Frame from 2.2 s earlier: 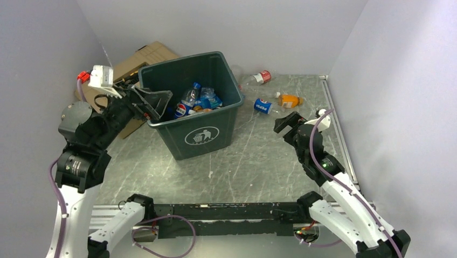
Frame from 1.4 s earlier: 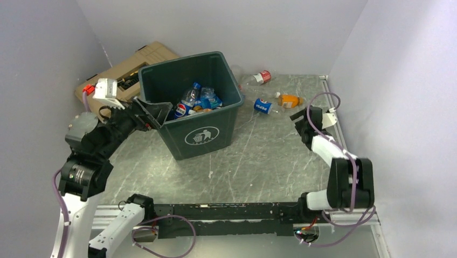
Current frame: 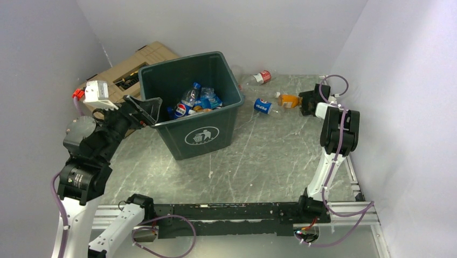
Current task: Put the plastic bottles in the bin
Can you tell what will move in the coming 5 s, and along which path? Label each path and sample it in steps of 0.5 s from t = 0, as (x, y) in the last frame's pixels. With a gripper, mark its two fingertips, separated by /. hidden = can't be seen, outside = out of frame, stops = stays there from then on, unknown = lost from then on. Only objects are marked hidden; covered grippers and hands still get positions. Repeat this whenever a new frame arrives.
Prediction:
orange juice bottle: (291, 101) (290, 101) (294, 102) (296, 84) (287, 97) (276, 132) (275, 141) (274, 139) (275, 136) (273, 130) (232, 80)
robot's left gripper: (138, 100)/(159, 98) (137, 101)/(158, 99) (135, 103)/(157, 100) (141, 98)/(160, 96) (190, 73)/(205, 78) (251, 112)/(259, 131) (266, 125)/(274, 141) (273, 131)/(282, 144) (278, 138)/(283, 146) (277, 139)/(282, 146) (244, 93)/(255, 102)
robot's right gripper: (300, 96)/(301, 108) (299, 99)/(300, 107) (302, 102)/(303, 110) (325, 69)/(326, 78) (303, 81)/(311, 85) (284, 118)/(291, 115) (281, 123)/(288, 120) (281, 122)/(288, 118) (282, 118)/(289, 115) (280, 120)/(294, 112) (307, 119)/(324, 113)

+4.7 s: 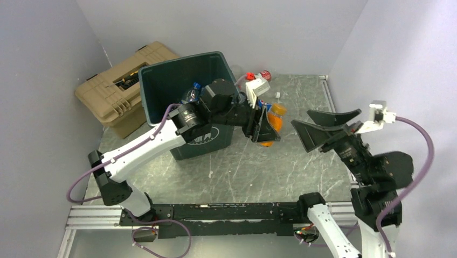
orange juice bottle: (271, 127) (212, 70) (182, 60) (182, 70) (196, 90) (215, 104) stops
Pepsi bottle with blue cap: (261, 106) (261, 106) (261, 106) (261, 106) (261, 106) (261, 106) (261, 106) (261, 106) (260, 107) (257, 111) (254, 112)
robot's left gripper: (272, 129)/(279, 137) (193, 62)/(210, 69) (178, 68)/(193, 70) (179, 71)/(193, 72) (180, 77)/(200, 78) (157, 77)/(179, 79) (152, 101)/(171, 101) (145, 109)/(165, 110) (146, 111)/(166, 112) (147, 114)/(166, 117) (145, 119)/(164, 122)
robot's right gripper: (293, 118)/(308, 109) (295, 121)/(312, 122) (288, 127)/(305, 132) (292, 125)/(306, 136) (293, 129)/(308, 140) (283, 123)/(298, 132) (274, 120)/(285, 133) (277, 91)/(290, 102) (264, 99)/(278, 106) (254, 114)/(268, 119) (248, 121)/(265, 124)

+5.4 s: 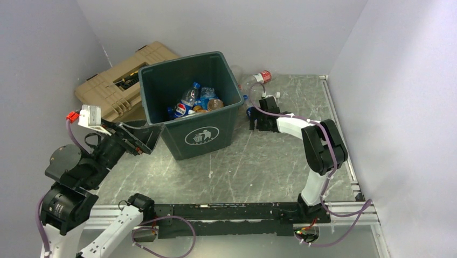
Pepsi bottle with blue cap: (252, 112) (254, 110) (267, 99) (292, 93) (274, 111) (269, 117) (265, 120) (262, 116) (244, 94) (202, 63) (182, 91)
robot's left gripper: (145, 120)/(163, 123) (145, 121)/(162, 124) (145, 121)/(162, 123) (164, 103)/(180, 104) (224, 81)/(231, 90) (256, 86)/(263, 107) (261, 86)/(267, 99) (264, 92)/(267, 98) (247, 69)/(253, 75) (188, 19)/(199, 24) (183, 69)/(191, 71)
robot's right gripper: (252, 127)/(267, 128) (253, 127)/(266, 128) (262, 118)/(276, 121) (280, 117)/(293, 117) (266, 139)/(274, 130) (264, 143)/(270, 133) (262, 146)/(268, 135) (261, 146)/(267, 136) (282, 136)/(293, 121) (285, 135)/(301, 137) (283, 140)/(298, 151)

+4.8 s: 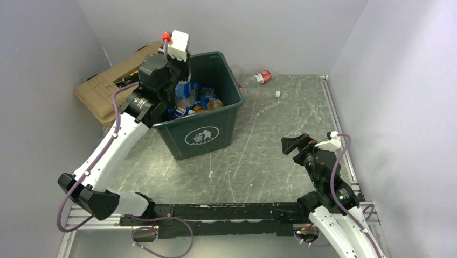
Pepsi bottle with blue cap: (183, 84) (179, 106) (176, 110) stops
clear unlabelled bottle with white cap: (260, 93) (260, 93) (260, 93) (260, 93) (260, 93) (260, 93) (260, 93) (260, 93) (260, 93) (263, 95) (281, 92)
robot's left gripper: (179, 55)/(187, 58) (177, 72)/(199, 78) (162, 75)/(186, 77) (140, 90)/(162, 89) (150, 103)/(169, 102) (152, 105)/(170, 103) (152, 104)/(171, 101) (150, 104)/(170, 101) (150, 104)/(169, 101) (148, 105)/(167, 102) (142, 102)/(161, 100)
robot's right gripper: (283, 138)/(299, 147) (281, 141)/(295, 153) (287, 133)/(303, 146) (288, 117)/(304, 129) (290, 95)/(299, 110) (288, 92)/(293, 106) (279, 87)/(282, 100) (277, 86)/(278, 98) (276, 88)/(276, 95) (278, 95)/(278, 100) (303, 84)/(304, 90)

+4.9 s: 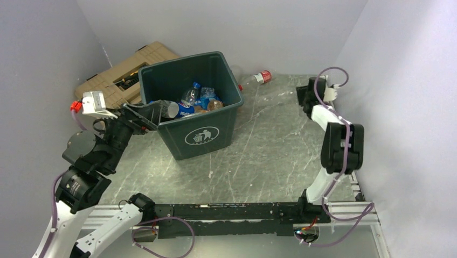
clear unlabelled bottle with white cap: (278, 94) (292, 87) (283, 129) (278, 141) (273, 153) (269, 163) (269, 160) (260, 125) (221, 62) (183, 57) (188, 85)
robot's left gripper: (143, 103)/(162, 100) (152, 80)/(171, 79) (227, 93)/(238, 103) (265, 139)/(268, 162) (268, 147)/(274, 165) (275, 158)/(279, 168) (278, 161)/(279, 162) (267, 114)/(268, 120) (220, 47)/(227, 51) (177, 45)/(183, 45) (176, 51)/(197, 50)
robot's right gripper: (298, 89)/(299, 94) (330, 68)/(332, 74) (300, 111)/(304, 111) (281, 141)/(285, 138) (277, 142)/(280, 139) (276, 141)/(279, 138) (279, 148)/(289, 134) (318, 152)/(333, 140) (291, 136)/(307, 139) (282, 141)/(295, 150) (279, 141)/(292, 150)

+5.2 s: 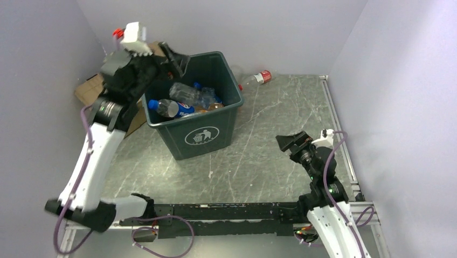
water bottle with red, white and green label: hidden hidden hidden hidden hidden hidden (273, 69) (283, 80) (267, 124) (261, 131) (260, 133)
robot's left gripper: (165, 58)/(187, 56) (158, 81)/(177, 80) (154, 90)/(174, 89) (151, 91)/(172, 90) (152, 93)/(173, 91) (151, 94)/(171, 93) (150, 90)/(169, 89) (189, 57)/(202, 71) (223, 96)/(219, 130) (265, 126)/(257, 155) (259, 123)/(254, 146)
robot's right gripper: (278, 136)/(289, 145) (262, 100)/(272, 110) (243, 87)/(252, 94) (228, 90)/(238, 95) (228, 96)/(237, 98) (238, 96)/(243, 98) (260, 87)/(266, 89) (288, 107)/(294, 107) (281, 152)/(286, 147) (279, 156)/(283, 151) (280, 159)/(284, 153)

